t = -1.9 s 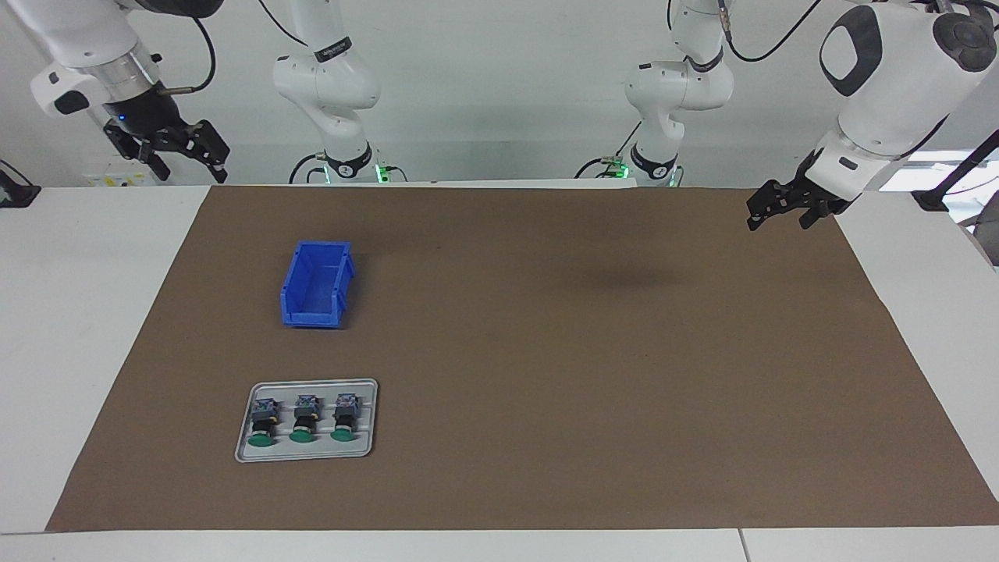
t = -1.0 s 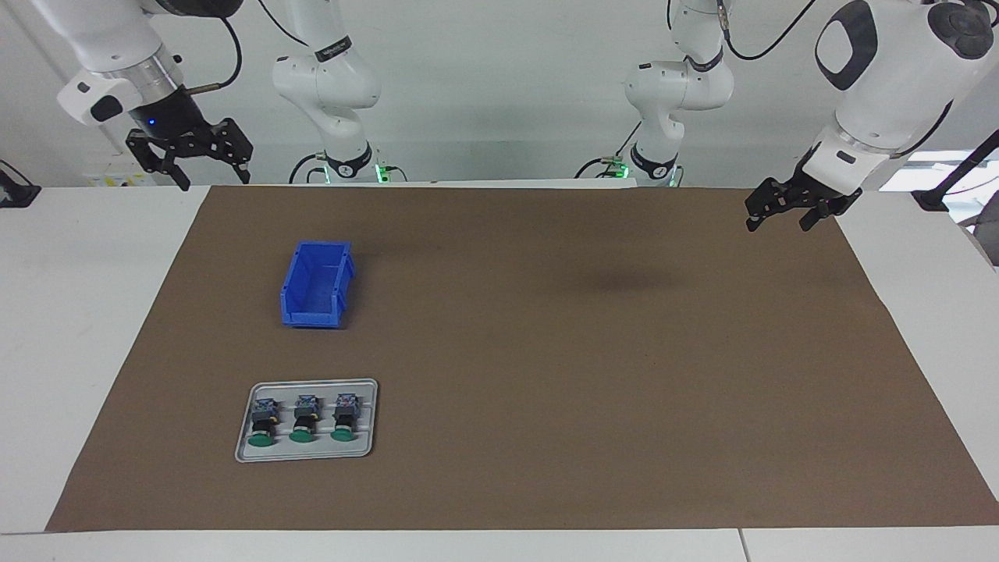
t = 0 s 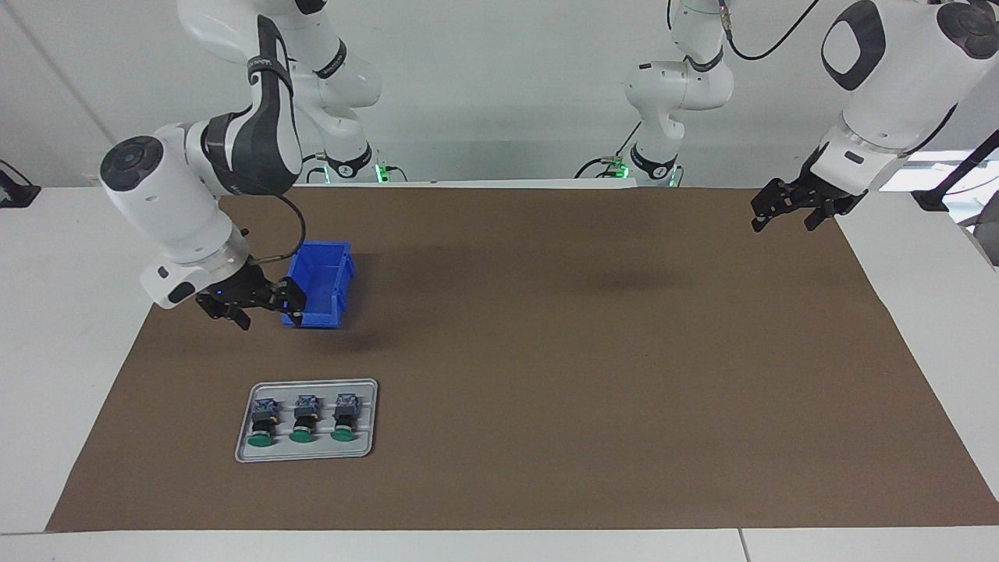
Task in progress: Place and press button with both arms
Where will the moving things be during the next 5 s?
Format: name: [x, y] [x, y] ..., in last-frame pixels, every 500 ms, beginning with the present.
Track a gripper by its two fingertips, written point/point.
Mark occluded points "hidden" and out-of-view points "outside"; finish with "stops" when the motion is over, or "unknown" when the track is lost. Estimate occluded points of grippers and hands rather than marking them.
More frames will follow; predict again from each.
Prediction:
green-capped push button: [345, 417] [345, 417] [345, 417] [345, 417] [345, 417] [344, 417] [345, 417] [333, 405] [321, 378] [369, 334] [424, 309]
robot's right gripper: [249, 326]/[298, 322] [284, 366]/[334, 358] [292, 403]/[338, 395] [310, 421]/[355, 412] [320, 429]/[364, 419] [326, 430]/[363, 423] [336, 430]/[354, 426] [331, 423]/[349, 420] [311, 386]/[328, 388] [355, 334]/[367, 346] [416, 304]/[423, 319]

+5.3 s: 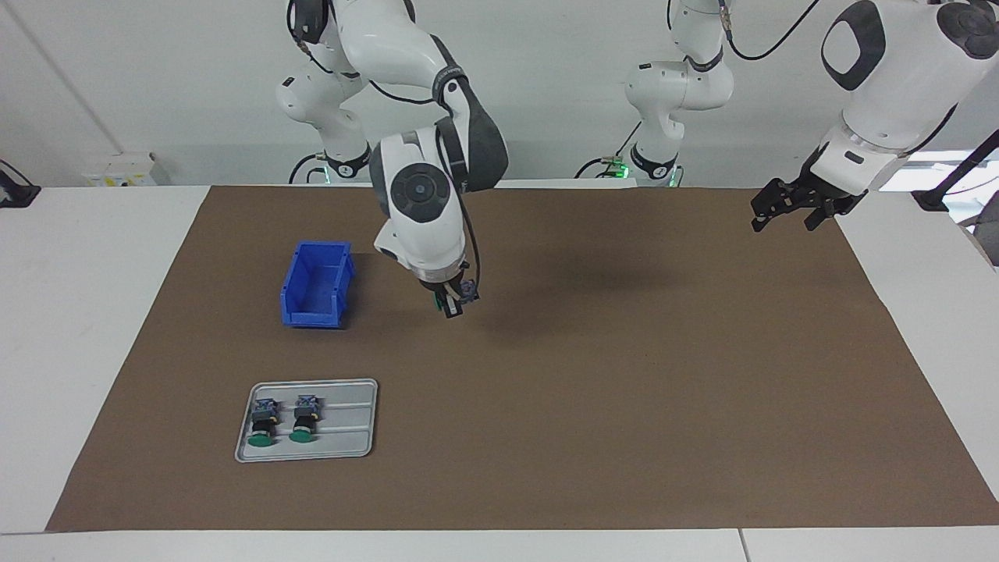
green-capped push button: [456, 293] [470, 300] [484, 306] [493, 307] stops
robot's left gripper: [760, 227]/[809, 225] [760, 227]/[809, 225] [760, 227]/[809, 225] [760, 227]/[809, 225] [760, 227]/[809, 225] [760, 227]/[809, 224] [761, 236]/[798, 216] [731, 248]/[740, 211] [656, 291]/[641, 251] [556, 305]/[546, 267] [517, 327]/[509, 290]
robot's right gripper: [445, 292]/[450, 307] [478, 301]/[481, 316] [470, 308]/[471, 322] [493, 295]/[496, 309] [489, 297]/[492, 310] [484, 286]/[490, 317] [427, 296]/[446, 325] [349, 295]/[379, 317] [270, 278]/[305, 292] [244, 270]/[281, 281] [183, 233]/[226, 239]

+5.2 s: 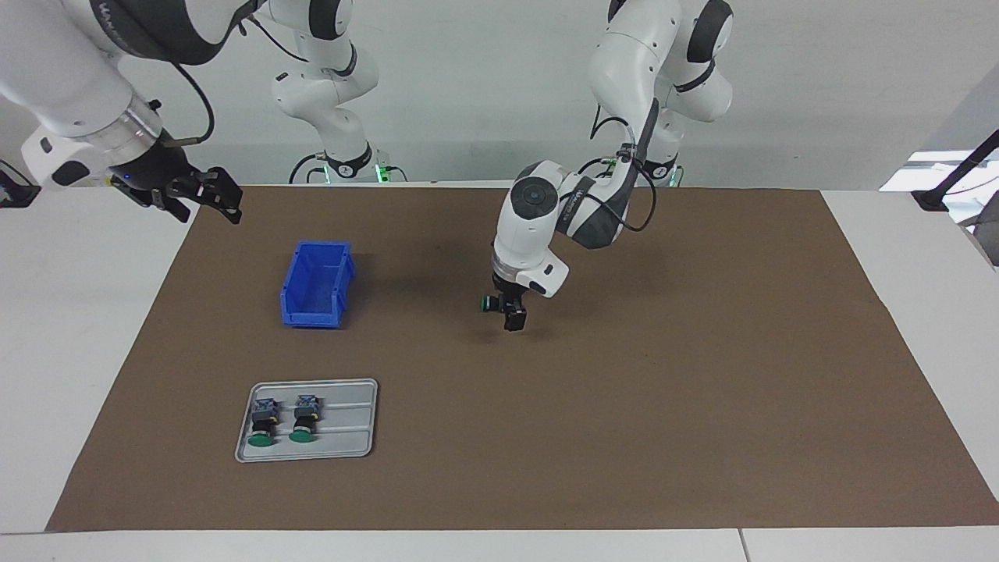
robot's left gripper: [509, 326]/[500, 290] [490, 316]/[484, 281] [491, 317]/[485, 284] [489, 315]/[485, 289] [487, 311]/[485, 297] [504, 312]/[499, 297] [485, 307]/[483, 291] [491, 314]/[489, 298] stops
robot's right gripper: [187, 217]/[235, 218] [209, 191]/[259, 197] [222, 163]/[266, 175] [190, 175]/[241, 185] [190, 199]/[248, 207] [199, 193]/[256, 200] stops

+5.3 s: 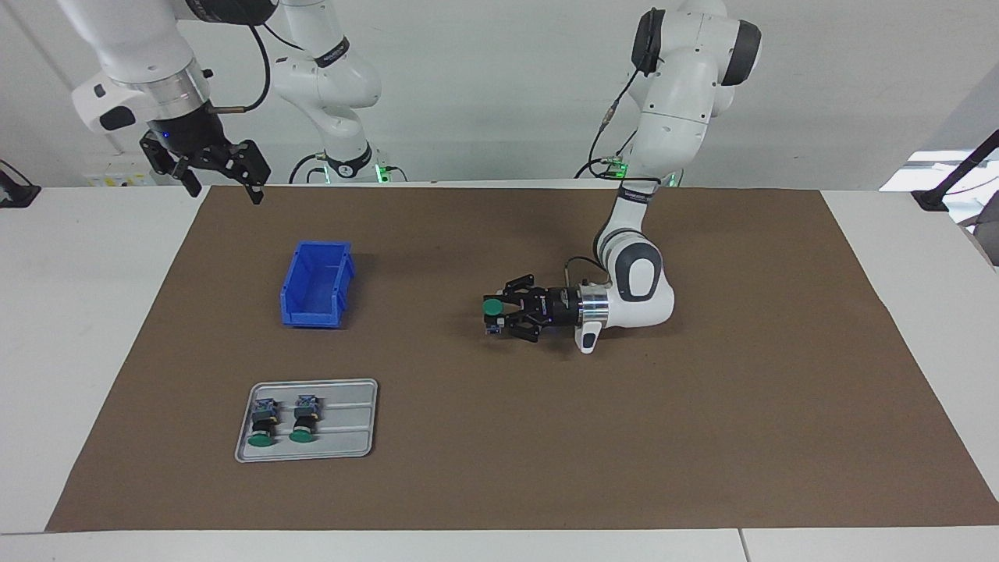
robot's left gripper: [486, 318]/[485, 302] [479, 321]/[478, 305] [473, 324]/[472, 308] [471, 326]/[470, 310] [477, 337]/[474, 305] [483, 341]/[480, 304] [493, 335]/[492, 299] [527, 325]/[533, 292] [533, 311]/[552, 283] [505, 290]/[539, 271] [492, 286]/[506, 281]

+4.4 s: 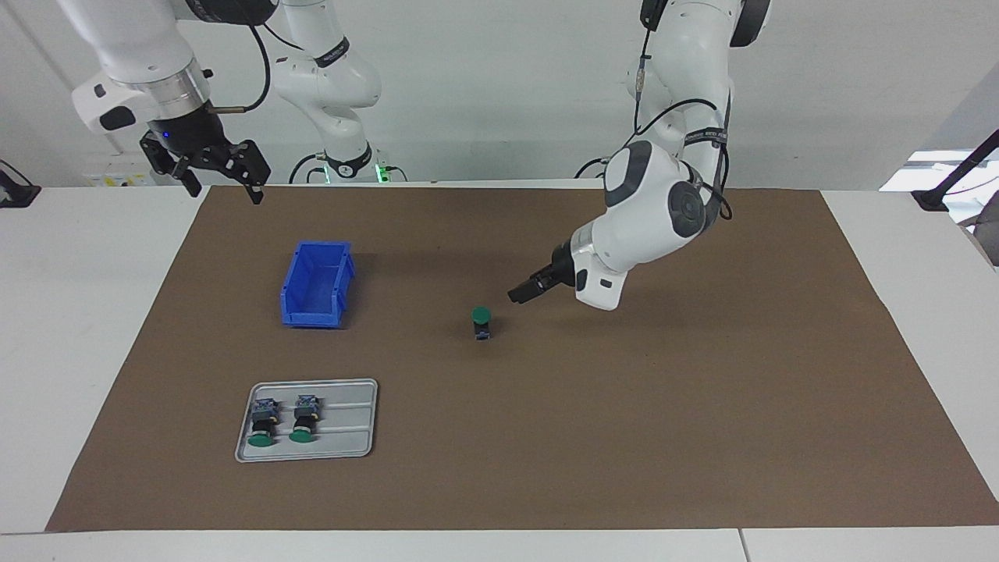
robot's left gripper: [512, 295]/[543, 275] [493, 285]/[513, 277] [487, 287]/[488, 287] [499, 306]/[500, 305] [483, 306]/[484, 306] [476, 308]/[476, 308] [477, 309]/[478, 308] [477, 310]/[477, 309] [477, 309]/[478, 309] [484, 307]/[486, 307] [516, 305]/[547, 291]

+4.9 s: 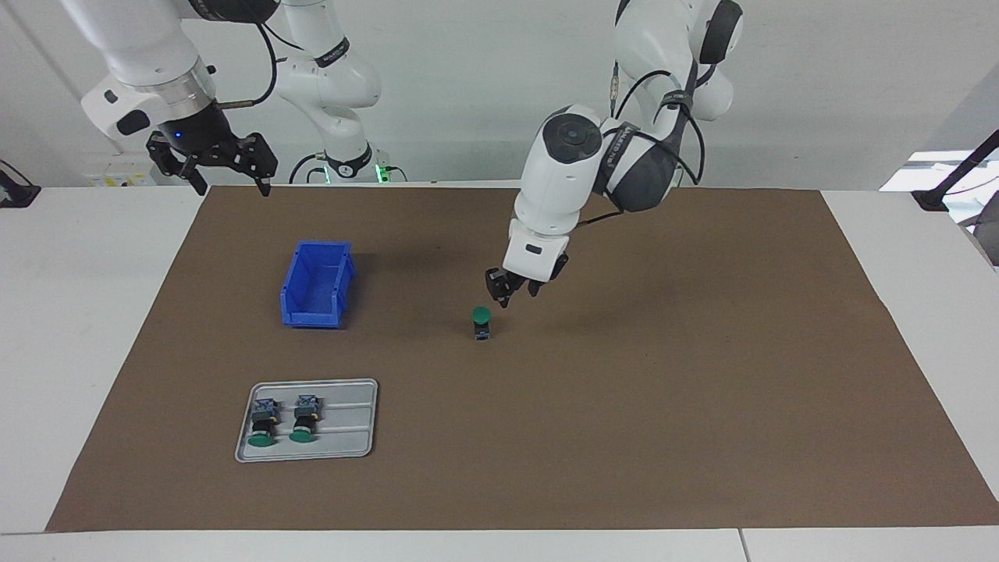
robot's left gripper: [503, 304]/[527, 295] [607, 302]/[644, 277] [737, 265]/[778, 248] [776, 238]/[821, 229] [770, 230]/[817, 226] [768, 227]/[817, 226] [771, 226]/[819, 226] [767, 226]/[816, 226] [753, 226]/[802, 227] stops
robot's right gripper: [205, 191]/[264, 192] [224, 194]/[279, 191] [274, 244]/[327, 240] [328, 303]/[377, 301] [389, 325]/[434, 325] [431, 329]/[474, 329] [468, 328]/[509, 328] [463, 332]/[502, 332] [466, 325]/[502, 326] [463, 319]/[491, 320] [462, 319]/[491, 320]

